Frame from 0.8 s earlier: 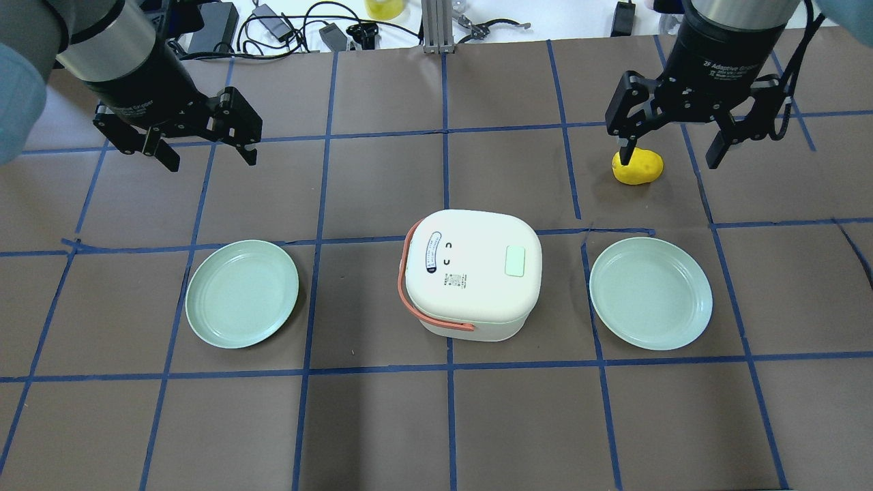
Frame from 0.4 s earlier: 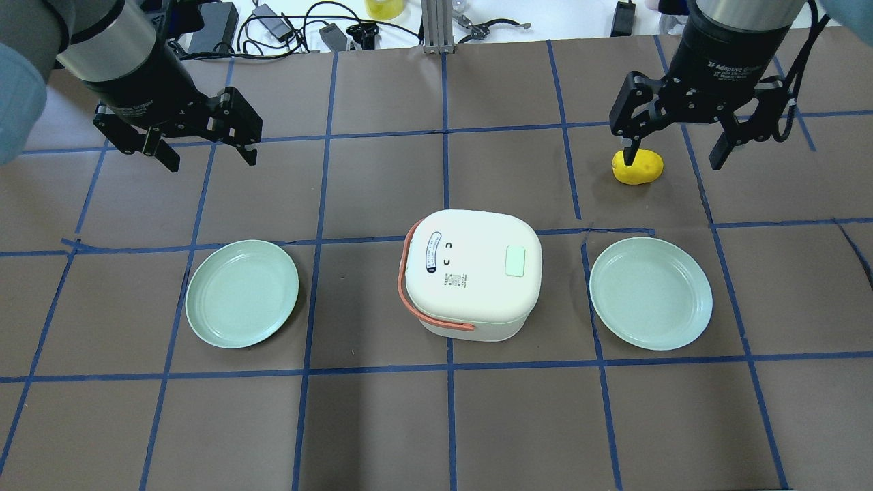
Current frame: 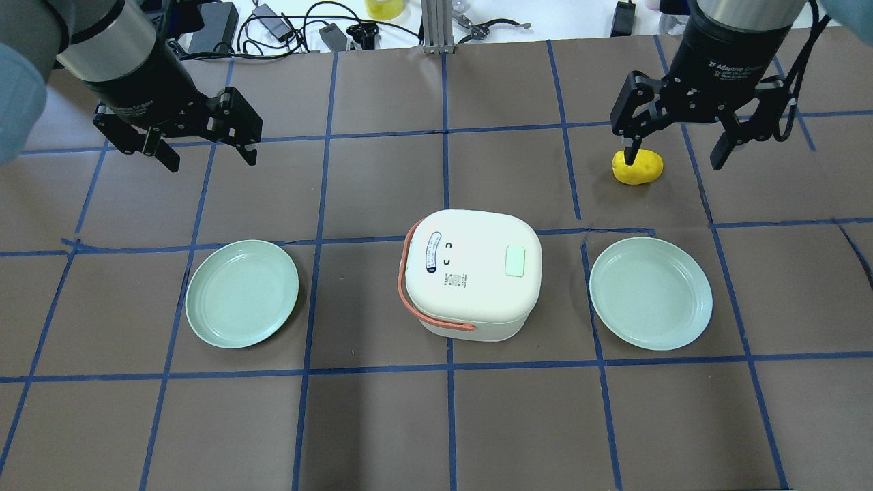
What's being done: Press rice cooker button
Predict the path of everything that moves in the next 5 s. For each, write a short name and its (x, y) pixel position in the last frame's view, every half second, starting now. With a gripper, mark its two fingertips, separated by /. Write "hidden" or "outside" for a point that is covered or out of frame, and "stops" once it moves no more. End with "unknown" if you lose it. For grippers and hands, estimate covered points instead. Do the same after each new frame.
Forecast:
robot's right gripper: (632, 159)/(712, 164) (632, 159)/(713, 163) (630, 153)/(710, 158) (627, 156)/(705, 161) (617, 174)/(673, 180) (587, 212)/(587, 212) (546, 234)/(546, 234) (524, 244)/(524, 244) (517, 250)/(518, 250) stops

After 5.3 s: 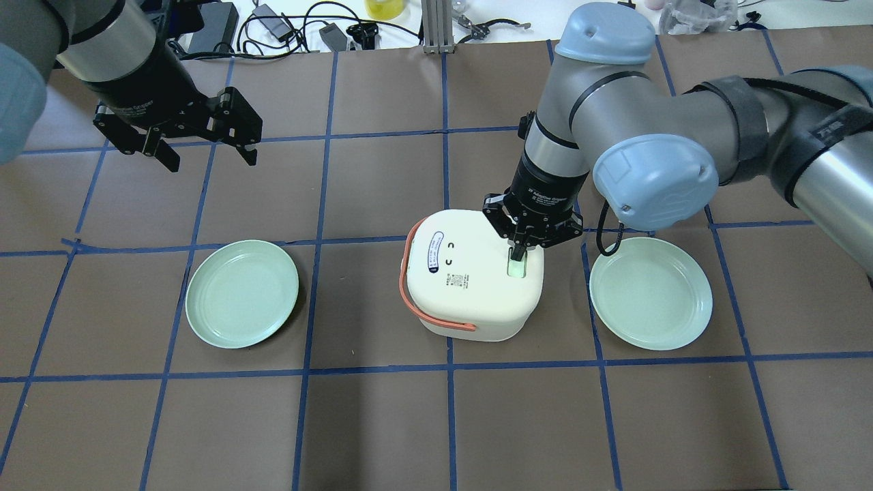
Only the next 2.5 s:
robot's right gripper: (517, 254)/(518, 254) (518, 247)/(519, 247) (518, 185)/(560, 196) (564, 150)/(635, 157) (620, 143)/(694, 142) (630, 147)/(705, 145)

